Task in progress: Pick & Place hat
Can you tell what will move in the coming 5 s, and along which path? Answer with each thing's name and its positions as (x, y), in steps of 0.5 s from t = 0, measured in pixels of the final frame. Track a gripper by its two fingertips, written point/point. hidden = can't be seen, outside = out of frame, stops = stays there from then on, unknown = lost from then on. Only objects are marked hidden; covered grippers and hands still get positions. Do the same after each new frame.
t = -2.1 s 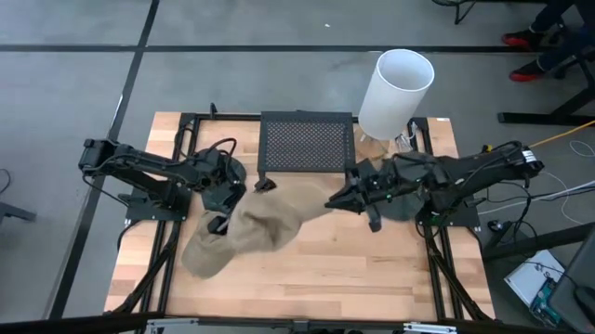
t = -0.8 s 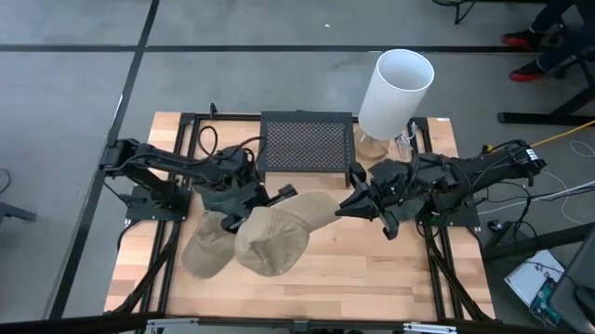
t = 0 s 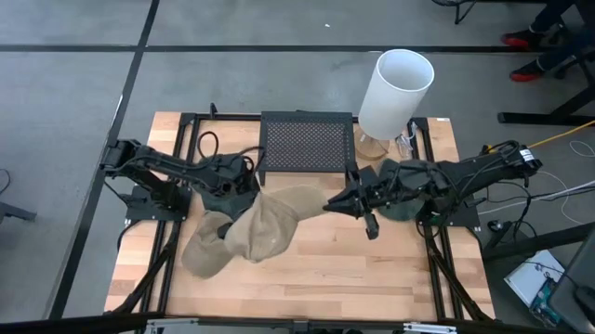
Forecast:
tan baseball cap: (271, 222) (284, 201) (297, 181) (307, 163) (310, 156) (313, 150) (313, 150) (313, 150) (309, 153) (304, 157) (282, 183)
robot's left gripper: (272, 251)/(272, 251) (280, 226)/(280, 227) (291, 172)/(291, 172) (267, 151)/(267, 151) (274, 182)/(275, 183) (279, 156)/(288, 169) (288, 158)/(297, 176) (283, 152)/(293, 168) (293, 160)/(295, 165) (284, 164)/(284, 164) (267, 186)/(267, 186)
robot's right gripper: (323, 206)/(323, 205) (348, 207)/(347, 206) (350, 185)/(350, 184) (350, 168)/(350, 168) (352, 159)/(352, 158) (352, 159)/(353, 158) (352, 159)/(353, 159) (352, 160)/(353, 159) (350, 160)/(350, 160) (348, 160)/(350, 156) (328, 173)/(333, 158)

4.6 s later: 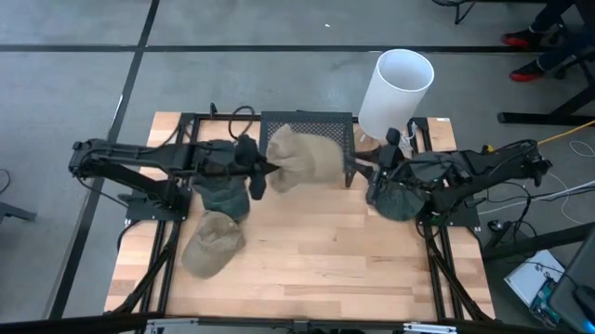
tan baseball cap: (303, 158) (277, 189) (270, 198) (284, 212) (286, 217) (288, 215) (289, 211) (293, 191) (297, 172) (296, 155) (295, 145)
robot's left gripper: (280, 165)/(280, 165) (264, 187)/(264, 187) (261, 191)/(261, 191) (272, 209)/(272, 209) (279, 213)/(279, 213) (279, 213)/(279, 213) (279, 214)/(279, 215) (273, 217)/(273, 217) (283, 173)/(283, 173) (290, 156)/(290, 156) (285, 138)/(285, 138)
robot's right gripper: (347, 159)/(350, 153) (322, 179)/(326, 163) (294, 192)/(297, 178) (286, 201)/(286, 185) (285, 206)/(284, 191) (290, 208)/(289, 194) (290, 206)/(289, 195) (302, 198)/(302, 197) (303, 158)/(303, 158) (305, 146)/(305, 146) (308, 134)/(308, 134)

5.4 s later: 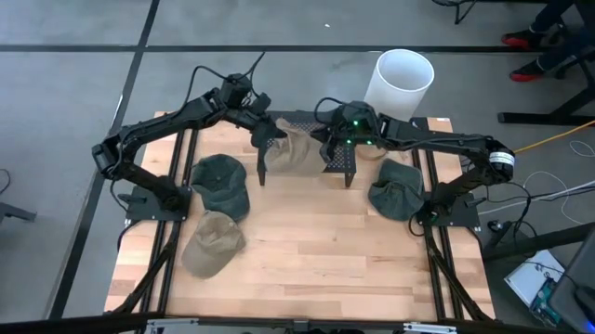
tan baseball cap: (294, 148) (289, 146) (287, 146) (288, 155) (286, 160) (279, 160) (277, 163) stops
robot's left gripper: (287, 135)/(287, 136) (285, 127)/(285, 129) (282, 130)/(283, 131) (286, 141)/(285, 142) (283, 141)/(283, 145) (266, 141)/(266, 144) (259, 150)/(261, 154) (258, 151)/(259, 153) (260, 148)/(260, 148) (258, 149)/(259, 150) (242, 156)/(243, 159)
robot's right gripper: (312, 134)/(313, 132) (317, 144)/(319, 136) (313, 152)/(315, 144) (310, 153)/(312, 145) (310, 154)/(312, 146) (314, 153)/(316, 144) (313, 152)/(315, 144) (310, 146)/(312, 137) (297, 163)/(298, 154) stops

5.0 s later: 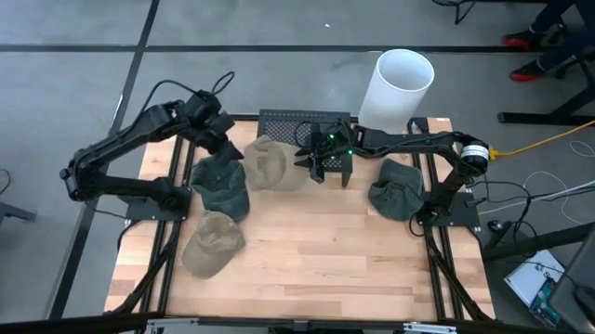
tan baseball cap: (275, 164) (275, 164) (275, 164) (275, 164) (275, 164) (275, 164) (275, 164) (275, 164) (273, 173) (274, 157) (287, 135)
robot's left gripper: (242, 156)/(243, 159) (240, 166)/(242, 169) (236, 163)/(237, 167) (244, 165)/(245, 168) (240, 162)/(241, 166) (242, 159)/(245, 166) (252, 159)/(256, 169) (254, 171)/(254, 173) (257, 177)/(257, 177) (257, 141)/(257, 141) (280, 118)/(280, 118)
robot's right gripper: (296, 163)/(297, 155) (296, 163)/(297, 155) (296, 164)/(297, 155) (296, 165)/(296, 157) (296, 165)/(296, 157) (295, 165)/(296, 157) (295, 165)/(296, 157) (295, 165)/(296, 157) (299, 164)/(298, 156) (317, 163)/(316, 153) (315, 160)/(315, 151)

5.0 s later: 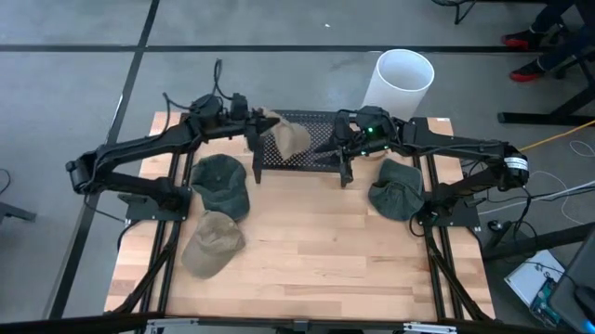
tan baseball cap: (287, 135) (297, 126) (302, 143) (297, 145) (293, 148) (289, 149) (289, 149) (289, 149) (288, 149) (284, 148) (282, 148)
robot's left gripper: (280, 118)/(280, 118) (291, 125)/(291, 125) (297, 141)/(297, 143) (291, 136)/(293, 143) (283, 150)/(284, 156) (263, 146)/(264, 151) (254, 155)/(256, 158) (262, 150)/(263, 150) (265, 133)/(265, 133) (267, 126)/(267, 126) (256, 136)/(256, 136)
robot's right gripper: (315, 160)/(315, 151) (316, 158)/(316, 149) (315, 156)/(316, 147) (314, 152)/(316, 143) (316, 145)/(318, 136) (316, 146)/(318, 137) (312, 135)/(314, 127) (311, 117)/(313, 111) (313, 123)/(314, 122) (311, 136)/(311, 136) (316, 131)/(316, 130)

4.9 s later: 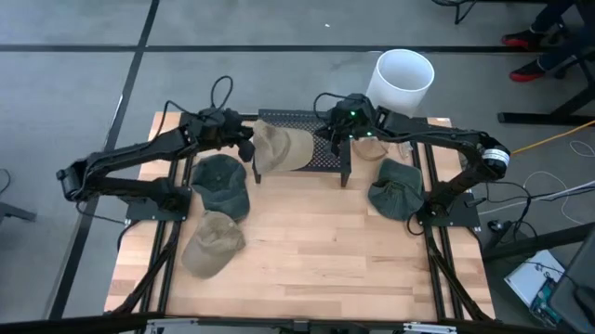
robot's left gripper: (258, 131)/(258, 131) (263, 147)/(263, 147) (270, 143)/(270, 143) (272, 142)/(272, 142) (256, 150)/(256, 150) (256, 189)/(256, 190) (256, 215)/(256, 215) (260, 220)/(260, 221) (269, 214)/(269, 214) (275, 199)/(275, 199) (274, 180)/(274, 180)
robot's right gripper: (315, 133)/(316, 131) (308, 134)/(308, 134) (304, 135)/(304, 135) (304, 137)/(304, 137) (315, 150)/(315, 150) (330, 178)/(330, 177) (329, 192)/(330, 191) (329, 192)/(329, 191) (329, 192)/(329, 191) (330, 193)/(330, 192) (336, 203)/(336, 202)

